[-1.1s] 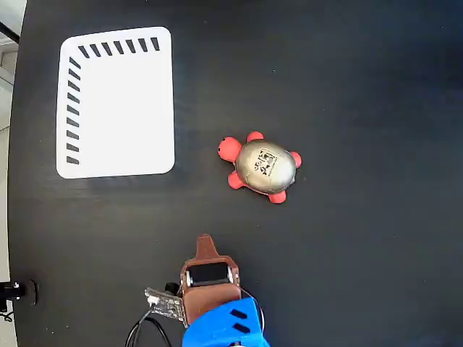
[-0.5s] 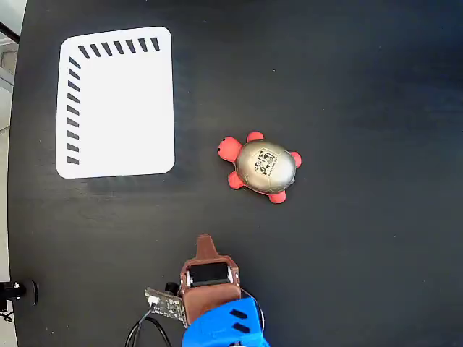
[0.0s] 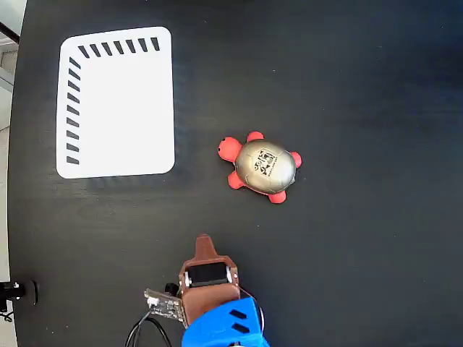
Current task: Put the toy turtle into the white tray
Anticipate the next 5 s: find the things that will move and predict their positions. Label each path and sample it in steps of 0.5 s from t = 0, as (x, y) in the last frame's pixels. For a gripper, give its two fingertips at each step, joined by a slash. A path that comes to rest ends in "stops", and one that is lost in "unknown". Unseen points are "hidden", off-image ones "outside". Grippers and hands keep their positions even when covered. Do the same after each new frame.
red toy turtle with gold shell: (262, 166) (262, 166) (262, 166) (262, 166) (262, 166) (262, 166) (262, 167) (262, 168) (259, 164) (253, 156) (175, 127)
brown gripper on blue arm: (204, 235)/(205, 241) (222, 204)/(222, 212) (240, 173)/(238, 183) (257, 143)/(254, 157) (273, 133)/(261, 174) (284, 126)/(265, 188) (282, 133)/(263, 189) (279, 140)/(261, 190) (274, 140)/(258, 187) (267, 133)/(252, 180) (184, 98)/(179, 150)

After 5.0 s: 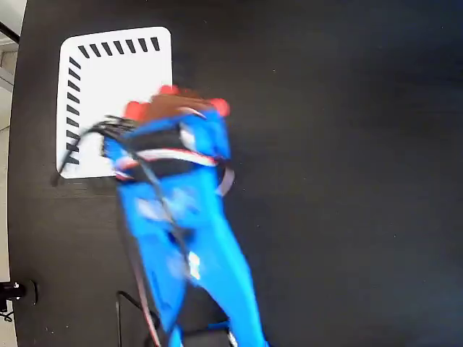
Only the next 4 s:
red toy turtle with gold shell: (175, 127) (126, 114) (112, 107) (118, 104) (126, 98) stops
brown gripper on blue arm: (184, 98)/(179, 150) (124, 89)/(133, 139) (109, 84)/(120, 131) (111, 81)/(122, 131) (123, 90)/(133, 140) (169, 147)/(174, 173) (206, 198)/(207, 206) (217, 225)/(217, 232) (221, 233)/(221, 239)

